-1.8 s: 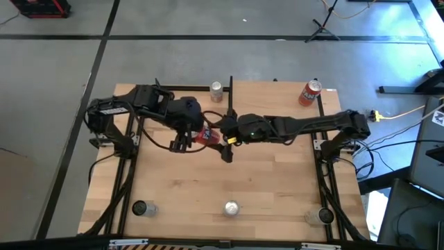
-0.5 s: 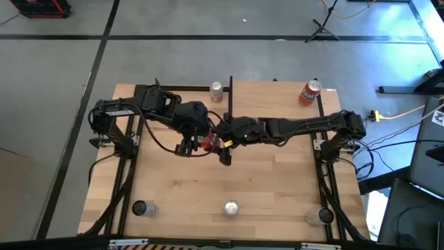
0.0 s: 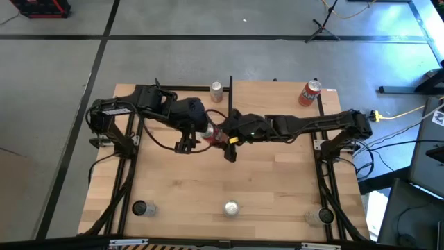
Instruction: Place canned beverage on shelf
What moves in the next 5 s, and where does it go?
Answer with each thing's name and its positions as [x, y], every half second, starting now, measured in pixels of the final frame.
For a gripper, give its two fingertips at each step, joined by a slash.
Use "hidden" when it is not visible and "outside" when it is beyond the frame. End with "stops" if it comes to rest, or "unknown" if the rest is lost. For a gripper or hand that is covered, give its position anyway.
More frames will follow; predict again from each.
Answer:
red soda can: [214, 135] [244, 122] [272, 114] [300, 107] [306, 106] [310, 106] stops
robot's left gripper: [203, 124]/[200, 142] [191, 112]/[192, 130] [185, 104]/[187, 122] [192, 98]/[192, 117] stops
robot's right gripper: [212, 141]/[215, 128] [244, 127]/[252, 116] [278, 114]/[289, 108] [294, 109]/[306, 107] [299, 109]/[311, 108] [303, 107]/[314, 107] [303, 107]/[315, 108] [302, 108]/[318, 108] [301, 107]/[317, 107] [306, 103]/[321, 103] [305, 102]/[322, 103]

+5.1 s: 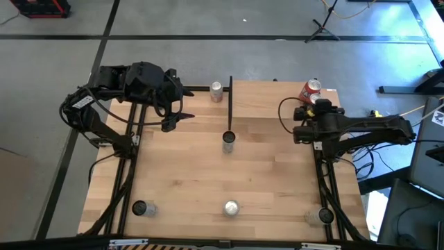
robot's left gripper: [194, 96]/[194, 115] [194, 96]/[195, 115] [195, 97]/[195, 116] [201, 125]/[200, 141] [205, 141]/[208, 154] [202, 162]/[202, 176] [212, 178]/[208, 193] [220, 190]/[214, 204] [221, 193]/[215, 207] [222, 194]/[216, 208] [222, 197]/[215, 210]
robot's right gripper: [305, 101]/[322, 101] [305, 97]/[322, 96] [287, 95]/[302, 89] [245, 139]/[251, 126] [243, 154]/[249, 139] [250, 189]/[250, 172] [252, 217]/[256, 201] [241, 218]/[247, 203] [231, 216]/[237, 200] [225, 209]/[231, 194] [223, 206]/[230, 191]

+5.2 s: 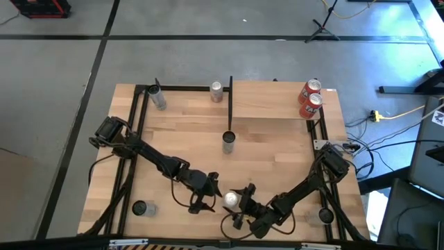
silver soda can: [232, 201] [231, 199] [221, 195] [230, 165] [242, 144] [255, 123] [268, 101] [278, 105] [284, 100] [288, 95] [280, 95]
robot's left gripper: [221, 198]/[215, 211] [220, 199]/[213, 212] [198, 170]/[191, 185] [184, 147]/[179, 162] [186, 135]/[185, 149] [186, 106]/[189, 121] [184, 96]/[187, 110] stops
robot's right gripper: [223, 204]/[230, 190] [223, 202]/[229, 191] [213, 198]/[219, 186] [223, 169]/[231, 156] [247, 131]/[257, 120] [257, 110]/[269, 106] [259, 103]/[271, 101] [270, 105]/[282, 104] [277, 97]/[289, 99] [281, 92]/[293, 94] [272, 94]/[284, 95]

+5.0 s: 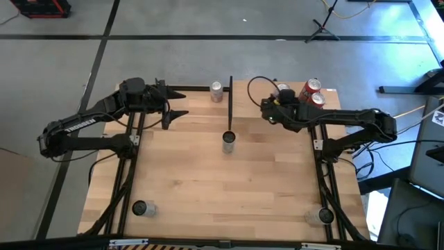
silver soda can: [280, 95] [268, 96] [267, 98] [265, 101] [265, 101] [265, 102] [278, 90] [289, 87] [291, 90] stops
robot's right gripper: [272, 94]/[284, 95] [260, 98]/[272, 96] [258, 94]/[273, 92] [260, 91]/[274, 89] [256, 95]/[271, 91] [259, 101]/[271, 97] [274, 93]/[285, 88] [285, 88]/[294, 81] [288, 91]/[296, 83] stops

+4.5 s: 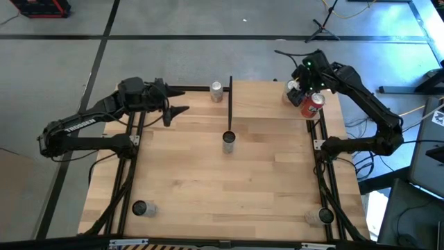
robot's left gripper: [186, 94]/[189, 107] [186, 93]/[189, 106] [186, 93]/[189, 106] [186, 93]/[189, 106] [186, 93]/[189, 106] [186, 93]/[189, 106] [185, 92]/[189, 104] [185, 91]/[189, 104] [185, 91]/[189, 104] [187, 95]/[191, 105] [208, 85]/[216, 92]
robot's right gripper: [289, 93]/[296, 85] [289, 93]/[298, 84] [289, 94]/[298, 84] [289, 94]/[298, 84] [291, 89]/[301, 78] [289, 86]/[299, 76] [290, 89]/[299, 76] [290, 89]/[299, 76] [296, 91]/[304, 78] [276, 97]/[284, 84] [262, 109]/[268, 93]

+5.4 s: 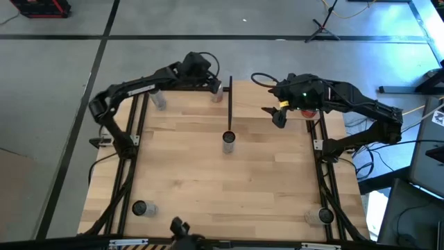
silver soda can: [216, 92] [216, 92] [216, 92] [216, 92] [217, 92] [217, 92] [212, 98] [204, 106] [201, 118] [198, 140] [201, 159]
robot's left gripper: [210, 77]/[220, 82] [210, 77]/[219, 82] [211, 75]/[221, 81] [212, 80]/[221, 86] [214, 84]/[222, 91] [215, 87]/[222, 93] [209, 91]/[215, 98] [203, 97]/[207, 105] [198, 103]/[201, 112] [197, 130]/[197, 141] [199, 150]/[200, 161]
robot's right gripper: [262, 108]/[269, 92] [262, 106]/[270, 92] [262, 106]/[270, 92] [263, 107]/[271, 92] [264, 107]/[271, 92] [264, 107]/[272, 93] [264, 107]/[272, 93] [266, 109]/[273, 95] [262, 117]/[266, 102] [248, 138]/[252, 122] [235, 169]/[240, 153]

